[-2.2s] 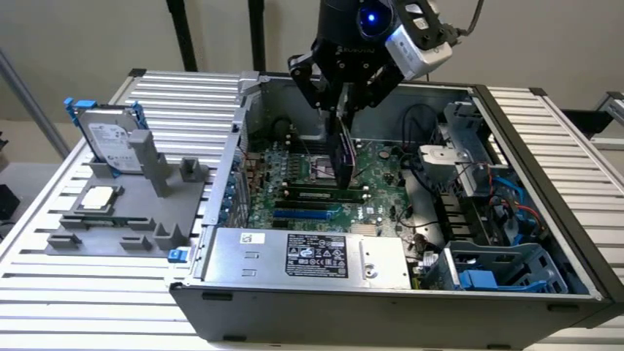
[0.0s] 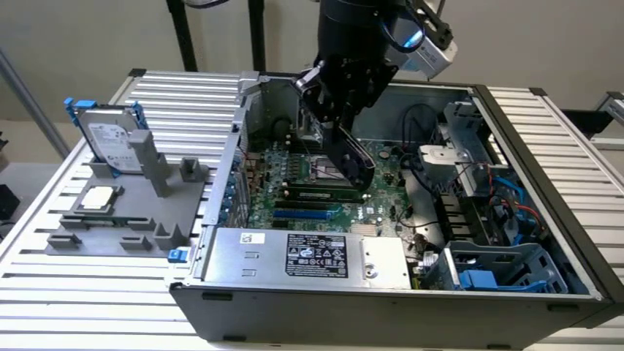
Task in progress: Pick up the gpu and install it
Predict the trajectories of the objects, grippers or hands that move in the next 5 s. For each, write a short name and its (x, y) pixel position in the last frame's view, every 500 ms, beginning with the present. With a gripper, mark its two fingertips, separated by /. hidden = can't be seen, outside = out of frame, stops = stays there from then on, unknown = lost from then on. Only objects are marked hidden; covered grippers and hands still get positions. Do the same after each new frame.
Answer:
graphics card with black cooler: (336, 148) (335, 149) (334, 149) (334, 150) (333, 152) (332, 153) (331, 154) (331, 154) (330, 156) (329, 158) (328, 160)
gripper: (338, 138)/(338, 138) (338, 139)/(338, 139) (337, 141)/(337, 141) (337, 143)/(337, 143) (337, 146)/(337, 146) (336, 149)/(336, 149) (336, 152)/(336, 152) (336, 153)/(336, 153) (335, 153)/(335, 153) (334, 156)/(334, 156) (334, 159)/(334, 159)

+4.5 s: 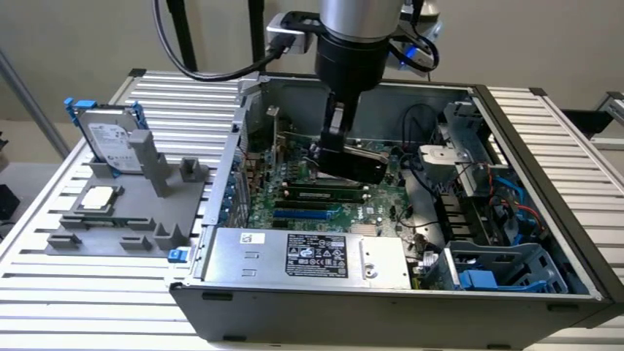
graphics card with black cooler: (329, 158) (328, 160) (327, 163) (326, 167) (323, 172) (317, 178) (312, 182) (308, 186) (305, 189) (300, 192) (297, 195)
gripper: (334, 156)/(334, 156) (334, 159)/(334, 159) (333, 162)/(333, 162) (332, 165)/(332, 165) (328, 171)/(328, 171) (322, 175)/(322, 175) (318, 180)/(318, 180) (314, 184)/(314, 184) (311, 188)/(311, 188) (307, 192)/(307, 192) (306, 195)/(306, 195)

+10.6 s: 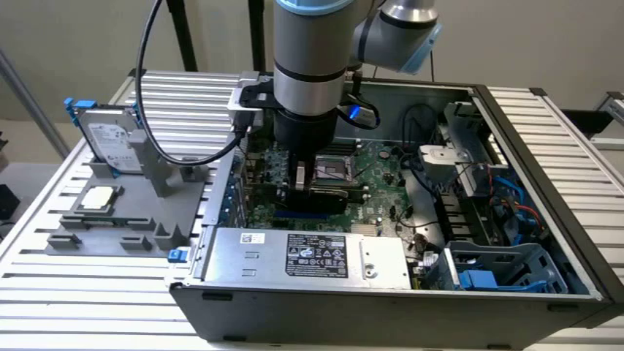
gripper: (299, 198)/(299, 198) (298, 199)/(298, 199) (297, 200)/(297, 200) (297, 200)/(297, 200) (297, 201)/(297, 201) (297, 202)/(297, 202) (297, 202)/(297, 202) (297, 200)/(297, 200) (297, 201)/(297, 201) (300, 203)/(300, 203) (305, 182)/(303, 220)

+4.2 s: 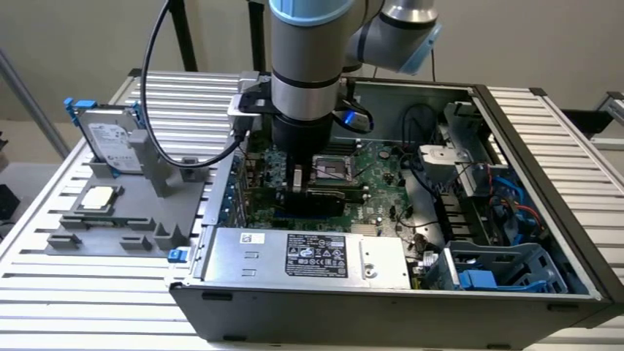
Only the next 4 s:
gripper: (297, 201)/(297, 201) (300, 204)/(300, 204) (306, 180)/(304, 223) (306, 180)/(304, 223) (306, 180)/(304, 223) (305, 205)/(305, 205) stops

